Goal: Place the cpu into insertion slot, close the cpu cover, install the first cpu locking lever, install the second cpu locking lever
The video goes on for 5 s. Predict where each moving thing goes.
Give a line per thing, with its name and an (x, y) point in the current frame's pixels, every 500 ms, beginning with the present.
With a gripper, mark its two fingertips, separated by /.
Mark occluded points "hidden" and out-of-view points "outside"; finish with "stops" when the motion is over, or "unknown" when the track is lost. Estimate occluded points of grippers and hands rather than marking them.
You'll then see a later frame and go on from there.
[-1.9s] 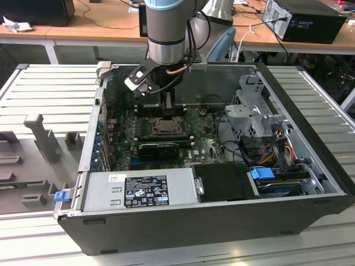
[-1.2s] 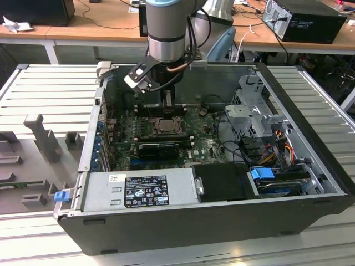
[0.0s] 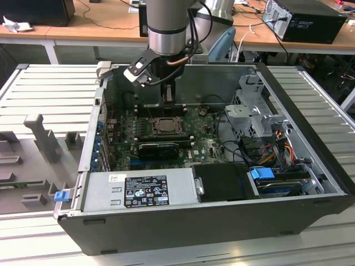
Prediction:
gripper: (168, 115)/(168, 115) (168, 112)/(168, 112) (168, 109)/(168, 109) (168, 106)/(168, 106) stops

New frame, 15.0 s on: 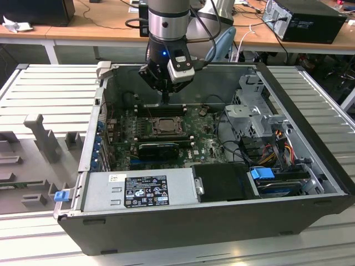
gripper: (166, 104)/(165, 104) (165, 104)/(165, 104) (165, 104)/(165, 104) (165, 104)/(165, 104) (165, 104)/(165, 104) (165, 104)/(164, 104) (164, 104)/(164, 104) (161, 104)/(161, 104) (161, 104)/(160, 104) (160, 104)/(160, 104) (158, 104)/(157, 104)

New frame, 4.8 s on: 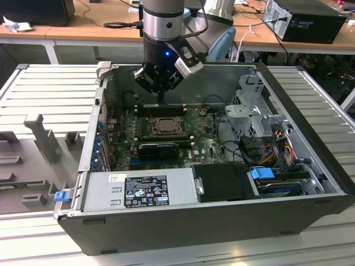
gripper: (159, 104)/(159, 104) (156, 104)/(156, 104) (154, 104)/(154, 104) (149, 106)/(149, 106) (142, 108)/(142, 108) (139, 109)/(139, 109) (139, 106)/(139, 106) (140, 105)/(140, 105) (142, 105)/(142, 105) (145, 105)/(145, 105) (148, 105)/(148, 105)

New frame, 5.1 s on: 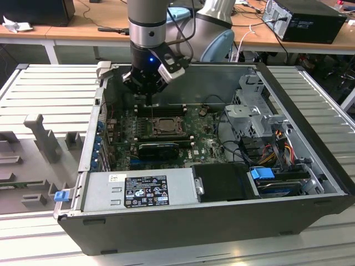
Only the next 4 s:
metal cpu locking lever: (153, 110) (154, 110) (158, 111) (164, 112) stops
gripper: (149, 105)/(148, 105) (151, 106)/(151, 106) (154, 106)/(154, 106) (156, 106)/(156, 106) (156, 105)/(156, 105) (162, 110)/(162, 110) (166, 110)/(165, 110) stops

